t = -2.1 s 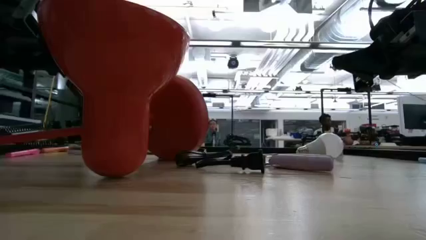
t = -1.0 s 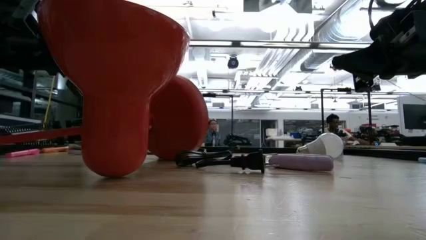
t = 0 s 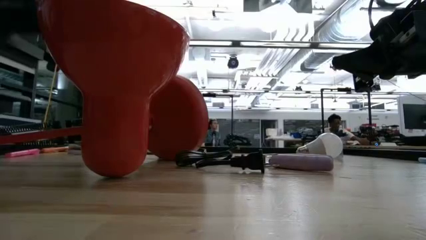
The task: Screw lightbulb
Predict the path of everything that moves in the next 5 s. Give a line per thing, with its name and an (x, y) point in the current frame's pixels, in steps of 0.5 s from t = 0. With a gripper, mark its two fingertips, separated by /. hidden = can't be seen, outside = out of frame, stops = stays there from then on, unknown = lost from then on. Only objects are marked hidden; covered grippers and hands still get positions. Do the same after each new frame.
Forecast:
white light bulb: (323, 146) (323, 146) (323, 146) (323, 146) (323, 146) (323, 146) (325, 141) (318, 116) (278, 35) hidden hidden
robot's left gripper: (133, 11)/(133, 10) (201, 9)/(203, 1) (265, 58)/(271, 51) (305, 113)/(307, 113) (311, 120)/(315, 126) (307, 135)/(311, 140) (312, 148)/(315, 150) (308, 113)/(311, 113) (251, 12)/(252, 7) outside outside
robot's right gripper: (332, 62)/(332, 62) (325, 70)/(325, 70) (348, 14)/(348, 14) (345, 1)/(345, 1) (337, 9)/(337, 9) (328, 17)/(328, 17) (326, 15)/(326, 15) (329, 4)/(328, 4) outside outside outside

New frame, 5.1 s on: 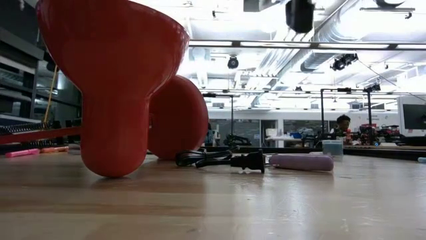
white light bulb: hidden hidden hidden (167, 1) (167, 1) (166, 2) (161, 3) (145, 5) (162, 7) (168, 6) hidden
red desk lamp: (118, 90) (123, 90) (128, 91) (134, 92) (143, 93) (145, 93) (147, 93) (146, 93) (157, 94) stops
robot's left gripper: outside outside (142, 4)/outside (154, 13)/outside (162, 29)/(158, 16) (168, 32)/(164, 16) (165, 27)/(160, 11) (154, 26)/(148, 12) (174, 40)/(170, 28) (170, 43)/(165, 31) (171, 46)/(162, 25)

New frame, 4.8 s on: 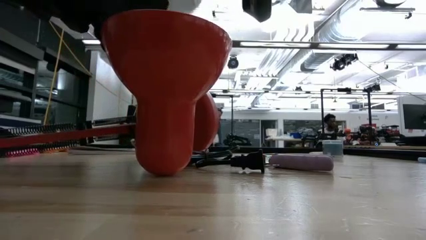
red desk lamp: (158, 94) (155, 95) (148, 97) (147, 97) (146, 97) (144, 101) (143, 105) (143, 105) (143, 105) (143, 105) (146, 104)
robot's left gripper: (170, 44)/(163, 27) (171, 42)/(160, 25) (155, 30)/(148, 26) (141, 55)/(141, 55) (132, 52)/(132, 52) (153, 74)/(153, 74) outside outside outside outside outside
robot's right gripper: outside outside outside outside outside outside outside outside/(163, 11) (168, 45)/(149, 51) (175, 73)/(155, 68) (174, 77)/(157, 71)

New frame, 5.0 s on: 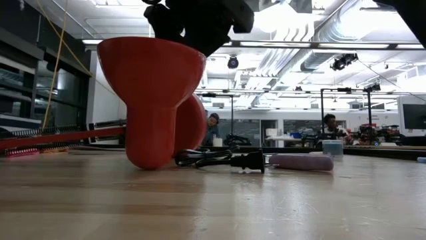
white light bulb: hidden (174, 33) (178, 31) (181, 29) (184, 27) (180, 27) (176, 26) (180, 22) (183, 21) (186, 19) (180, 27)
robot's left gripper: outside outside (139, 0)/outside (159, 6)/(160, 2) (156, 9)/outside (168, 33)/(180, 7) (168, 42)/(179, 25) (172, 37)/(178, 29) (168, 39)/(173, 32) (168, 37)/(173, 31) (163, 43)/(167, 38)
robot's right gripper: (174, 77)/(157, 71) (187, 36)/(172, 34) (198, 30)/(181, 28) (198, 31)/(181, 28) (198, 31)/(181, 28) (194, 29)/(176, 26) (191, 28)/(173, 23) (190, 21)/(174, 16) (197, 16)/(182, 14) (197, 11)/(183, 8) (205, 8)/(185, 7)

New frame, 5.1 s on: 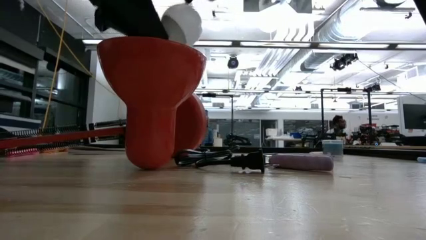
white light bulb: (178, 29) (164, 14) (159, 2) (182, 2) (182, 1) (183, 2) (187, 3) (184, 2) (180, 11) (179, 25) (181, 31)
red desk lamp: (146, 104) (146, 104) (146, 104) (146, 104) (146, 104) (146, 104) (146, 104) (146, 104) (155, 105) (168, 106) (171, 106)
robot's left gripper: (163, 39)/(166, 34) outside (158, 6)/outside (182, 2)/outside outside outside outside (83, 57)/(82, 56) (131, 91)/(131, 91) (143, 87)/(143, 87) (118, 87)/(118, 87)
robot's right gripper: outside/(188, 1) outside outside outside outside/(181, 6) outside/(180, 3) outside/(181, 6) outside/(183, 2) outside/(161, 18) (178, 36)/(174, 47) (177, 44)/(175, 55)

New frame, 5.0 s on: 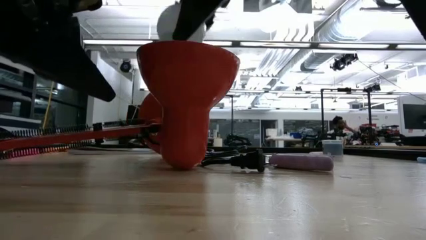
white light bulb: (181, 31) (189, 50) hidden hidden hidden hidden hidden (206, 57) (206, 57) (207, 57) (211, 58)
robot's left gripper: (118, 87)/(118, 87) (118, 86)/(118, 86) (129, 80)/(129, 80) (138, 71)/(138, 71) (139, 64)/(139, 64) (139, 64)/(139, 64) (138, 66)/(138, 66) (135, 69)/(135, 69) (135, 69)/(135, 69) (137, 68)/(137, 68) (140, 63)/(140, 63)
robot's right gripper: (177, 44)/(175, 55) (185, 63)/(186, 69) (183, 75)/(184, 79) (181, 78)/(183, 80) (183, 79)/(184, 81) (184, 71)/(183, 78) (184, 68)/(182, 76) (171, 28)/(169, 43) (225, 1)/(216, 28) (234, 20)/(234, 20) (222, 26)/(222, 26)

